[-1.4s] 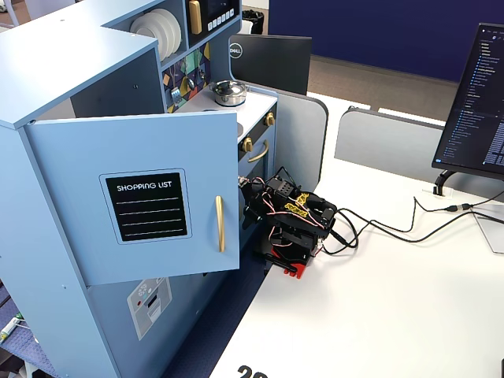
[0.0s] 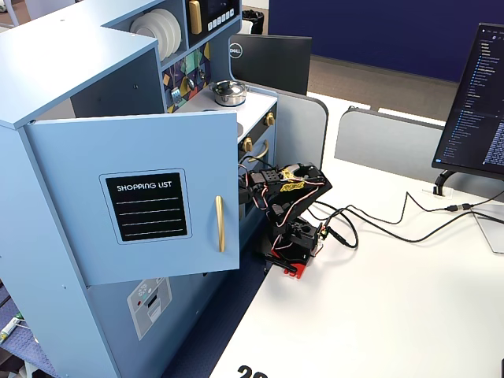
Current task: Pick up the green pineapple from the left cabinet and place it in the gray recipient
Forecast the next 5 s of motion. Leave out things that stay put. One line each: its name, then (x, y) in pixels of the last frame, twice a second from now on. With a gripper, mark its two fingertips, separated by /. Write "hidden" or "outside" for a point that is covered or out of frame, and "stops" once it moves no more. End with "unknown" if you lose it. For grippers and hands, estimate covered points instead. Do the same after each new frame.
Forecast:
green toy pineapple: hidden hidden hidden hidden hidden hidden (208, 122) (200, 114) (182, 113) hidden hidden
black robot gripper: (202, 204)/(203, 215) (189, 199)/(188, 212) (177, 193)/(172, 210) (164, 194)/(159, 208) (156, 197)/(154, 206) (174, 186)/(172, 195) (204, 147)/(201, 155) (202, 115)/(198, 122) (187, 113)/(182, 122) (192, 116)/(185, 130) (213, 140)/(209, 155)

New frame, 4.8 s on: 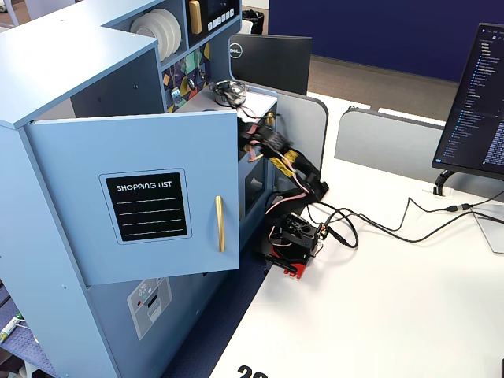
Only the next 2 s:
black robot gripper: (203, 117)/(196, 135) (224, 178)/(223, 187) (236, 220)/(239, 222) (240, 228)/(242, 229) (241, 229)/(243, 230)

